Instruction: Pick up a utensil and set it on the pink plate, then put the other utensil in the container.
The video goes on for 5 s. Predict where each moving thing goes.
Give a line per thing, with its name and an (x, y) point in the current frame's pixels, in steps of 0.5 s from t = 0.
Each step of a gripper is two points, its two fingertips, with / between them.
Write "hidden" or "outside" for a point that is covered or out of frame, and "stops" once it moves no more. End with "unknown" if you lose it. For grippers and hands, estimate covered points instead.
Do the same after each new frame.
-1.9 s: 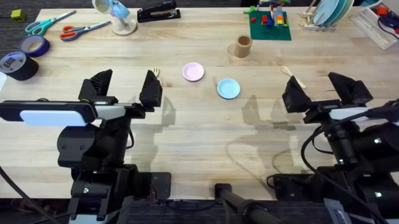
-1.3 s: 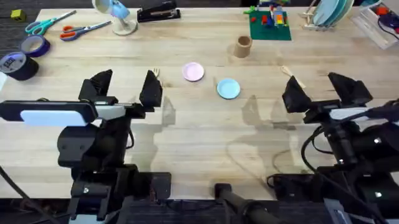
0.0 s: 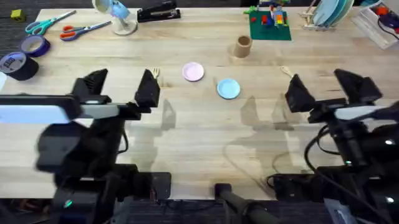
robot's left gripper: (106, 70)/(143, 70) (65, 64)/(117, 62) (64, 55)/(116, 52) (82, 58)/(128, 55) (83, 58)/(129, 55) (99, 61)/(139, 59) (123, 65)/(154, 64) (144, 74)/(169, 74) (147, 74)/(172, 75) (147, 77)/(172, 78) (156, 78)/(162, 77)
robot's right gripper: (297, 76)/(335, 72) (331, 66)/(382, 60) (334, 54)/(383, 50) (328, 54)/(374, 51) stops

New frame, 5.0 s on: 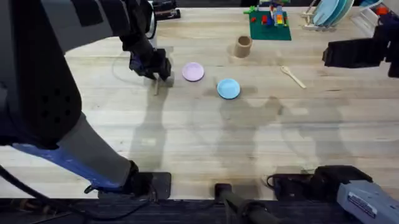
wooden fork: (157, 81) (158, 81) (166, 78) (184, 69) (198, 65) (197, 70) (193, 68) stops
robot's left gripper: (156, 78)/(162, 77) (160, 78)/(160, 78) (161, 65)/(162, 65) (192, 58)/(192, 58) (201, 60)/(201, 60) (200, 67)/(200, 67) (195, 65)/(195, 65) (193, 66)/(196, 67) (191, 68)/(198, 70) (188, 57)/(202, 59) (171, 43)/(202, 49)

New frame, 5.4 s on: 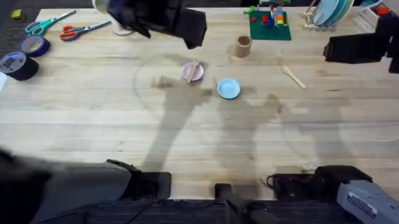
wooden spoon: (292, 77) (292, 77) (292, 77) (292, 77) (292, 77) (292, 77) (292, 77) (291, 76) (300, 60) (311, 44) (303, 21)
robot's left gripper: (151, 35)/(188, 43) (127, 61)/(168, 72) (109, 57)/(157, 70) (110, 61)/(157, 73) stops
robot's right gripper: (329, 49)/(376, 46) (329, 49)/(376, 46) (319, 62)/(363, 47) (302, 73)/(330, 52) (296, 73)/(317, 56) (285, 79)/(303, 65) (282, 80)/(299, 67) (287, 73)/(290, 71) (290, 73)/(290, 73) (318, 36)/(318, 36) (301, 8)/(301, 8)

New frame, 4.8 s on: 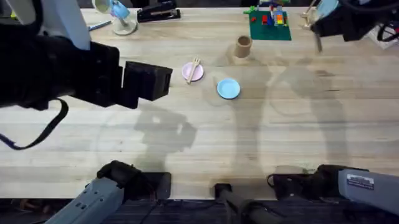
wooden spoon: (317, 37) (286, 18) (269, 16) (258, 15) (250, 17) (245, 21) (241, 26) (240, 33) (239, 36) stops
robot's right gripper: (314, 24)/(314, 24) outside (266, 2)/(266, 2) (258, 7)/(258, 7) (253, 4)/(253, 4) (248, 13)/(248, 12) (242, 21)/(242, 21) (240, 29)/(240, 29) (243, 31)/(244, 25) (245, 33)/(248, 22) (249, 16)/outside

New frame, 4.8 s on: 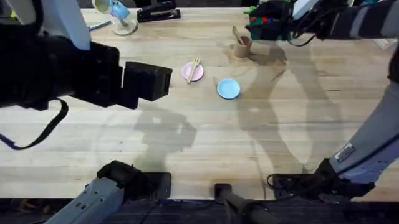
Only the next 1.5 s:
robot's right gripper: (248, 24)/(251, 13) (247, 9)/outside (270, 38)/(293, 25) (294, 90)/(318, 76)

